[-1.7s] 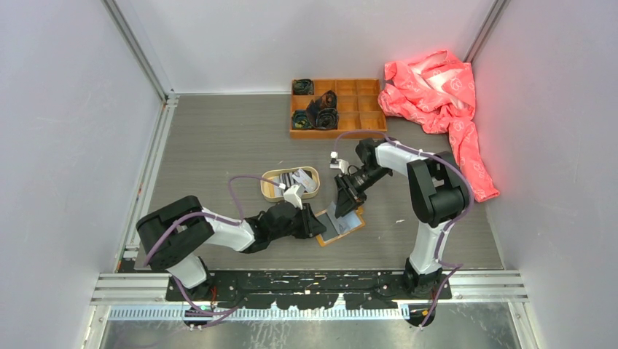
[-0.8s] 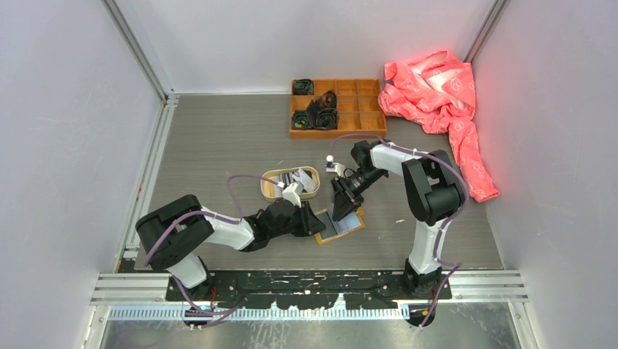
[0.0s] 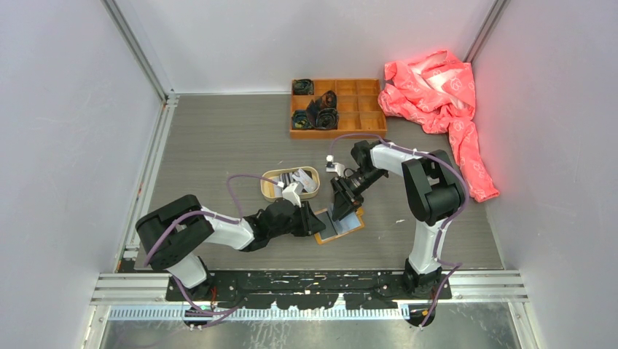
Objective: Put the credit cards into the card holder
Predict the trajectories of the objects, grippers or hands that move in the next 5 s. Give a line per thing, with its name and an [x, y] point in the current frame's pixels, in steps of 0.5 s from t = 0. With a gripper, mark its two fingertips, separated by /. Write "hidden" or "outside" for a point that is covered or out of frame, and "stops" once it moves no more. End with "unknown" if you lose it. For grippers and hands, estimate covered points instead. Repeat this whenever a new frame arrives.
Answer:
silver credit card: [304, 180] [304, 180] [304, 180] [304, 180] [304, 180] [304, 180] [304, 180] [300, 178] [307, 196] [316, 207] [317, 202]
robot's left gripper: [319, 225]/[324, 225] [318, 225]/[323, 225] [305, 222]/[311, 223] [272, 199]/[285, 200] [277, 190]/[289, 189] [285, 174]/[294, 170] [294, 173]/[297, 171] [296, 171]/[297, 171] [297, 181]/[297, 181] [312, 197]/[313, 198] [304, 200]/[308, 207]
robot's right gripper: [333, 219]/[337, 219] [333, 220]/[338, 219] [338, 214]/[344, 211] [343, 191]/[356, 173] [322, 173]/[335, 159] [324, 180]/[336, 169] [324, 179]/[335, 168] [325, 180]/[336, 168] [331, 202]/[333, 182] [317, 209]/[316, 197] [316, 202]/[316, 202]

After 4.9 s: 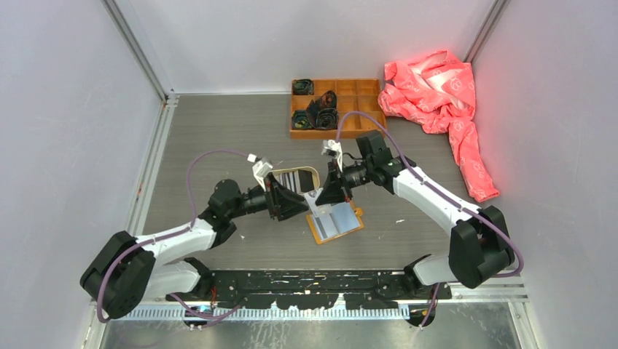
silver credit card: [317, 202] [316, 198] [315, 197] [317, 204] [327, 200] [337, 209] [339, 216] [338, 218] [337, 217] [336, 219] [333, 222]
robot's left gripper: [304, 199]/[308, 206] [312, 207]/[317, 216] [321, 208]/[321, 208] [322, 219]/[322, 219] [307, 214]/[310, 218] [287, 217]/[294, 218] [293, 237]/[301, 236] [298, 230]/[307, 230] [298, 229]/[307, 229] [304, 230]/[312, 229] [305, 228]/[314, 227]
robot's right gripper: [316, 202]/[316, 202] [311, 194]/[311, 194] [312, 198]/[312, 196] [317, 196]/[318, 192] [324, 188]/[324, 188] [337, 198]/[337, 198] [340, 203]/[340, 203] [340, 205]/[340, 205] [339, 205]/[339, 205] stops

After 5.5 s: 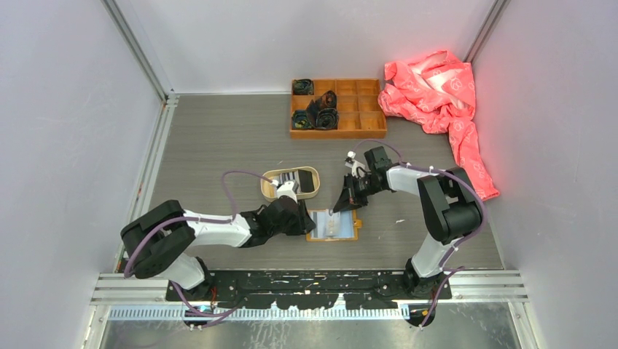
silver credit card: [332, 224] [332, 225] [333, 225] [333, 226] hidden hidden hidden hidden hidden hidden [323, 207]
robot's left gripper: [306, 225]/[314, 224] [306, 224]/[314, 223] [306, 223]/[314, 223] [308, 223]/[315, 222] [302, 223]/[312, 223] [334, 228]/[342, 230] [338, 226]/[346, 229] [328, 222]/[338, 226] [322, 218]/[332, 223] [321, 217]/[330, 221] [299, 214]/[311, 218]
robot's right gripper: [334, 211]/[334, 211] [334, 213]/[334, 213] [337, 214]/[337, 214] [335, 214]/[335, 214] [331, 214]/[331, 214] [330, 214]/[330, 214] [330, 214]/[331, 214] [328, 212]/[333, 213] [331, 211]/[336, 213] [335, 210]/[342, 212] [343, 204]/[347, 200]

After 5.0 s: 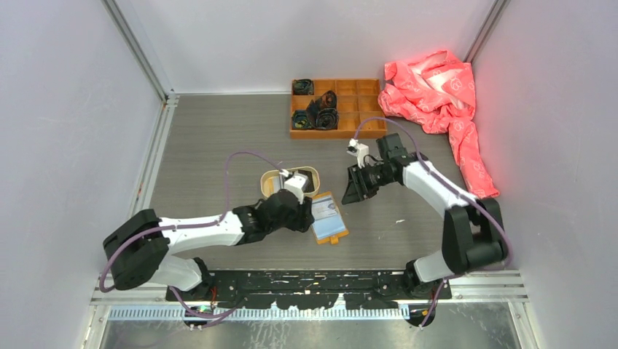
orange card holder: [327, 218] [328, 217] [329, 216] [330, 215] [331, 214] [333, 214] [335, 214] [339, 212] [343, 211] stops
robot's left gripper: [301, 214]/[313, 218] [287, 218]/[297, 221] [283, 218]/[292, 220] [286, 220]/[299, 222] [290, 216]/[303, 219] [286, 213]/[297, 214] [304, 205]/[314, 205] [316, 210]/[322, 210] [306, 216]/[315, 215] [313, 214]/[323, 211] [318, 213]/[325, 210]
robot's right gripper: [342, 202]/[347, 200] [323, 247]/[322, 244] [338, 237]/[337, 234] [357, 214]/[358, 210] [345, 219]/[345, 214] [341, 213]/[341, 212] [337, 212]/[337, 212] [335, 209]/[335, 208] [340, 204]/[341, 203] [344, 207]/[344, 206] [344, 207]/[344, 207]

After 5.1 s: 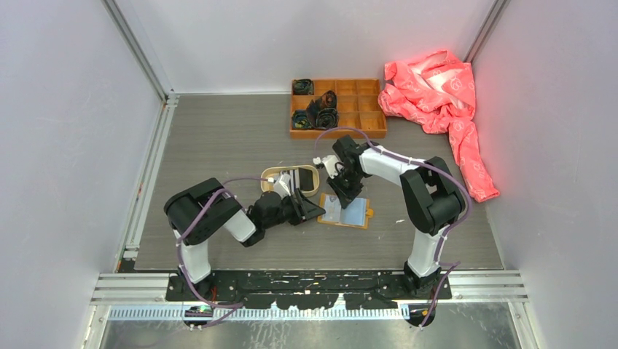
robot's left gripper: [318, 214]/[325, 211] [325, 218]/[329, 216] [328, 217]/[332, 215] [328, 215]/[332, 213] [330, 214]/[334, 212] [334, 216]/[338, 215] [343, 216]/[348, 216] [342, 216]/[349, 216] [342, 218]/[346, 218] stops
robot's right gripper: [344, 208]/[344, 207] [346, 210]/[346, 210] [344, 213]/[344, 213] [351, 203]/[354, 200] [376, 204]/[386, 199] [368, 211]/[374, 208] [361, 211]/[365, 210] [364, 201]/[371, 195] [372, 223]/[371, 197] [375, 207]/[368, 190] [374, 212]/[368, 200]

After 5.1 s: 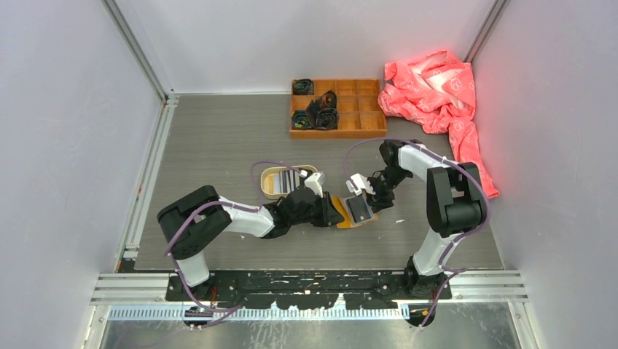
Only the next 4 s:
orange card holder: [353, 211] [352, 213] [346, 218] [340, 220] [339, 222] [338, 224] [338, 226] [339, 225] [346, 224]
robot's left gripper: [341, 218]/[343, 218] [338, 219]/[340, 219] [327, 227]/[329, 227] [321, 229]/[322, 229] [324, 223]/[326, 223] [339, 227]/[345, 228] [308, 217]/[316, 219] [302, 229]/[304, 230] [330, 225]/[332, 226]
robot's right gripper: [373, 212]/[368, 201] [369, 211]/[367, 206] [363, 215]/[362, 211] [355, 212]/[354, 209] [349, 219]/[348, 215] [351, 219]/[350, 216] stops

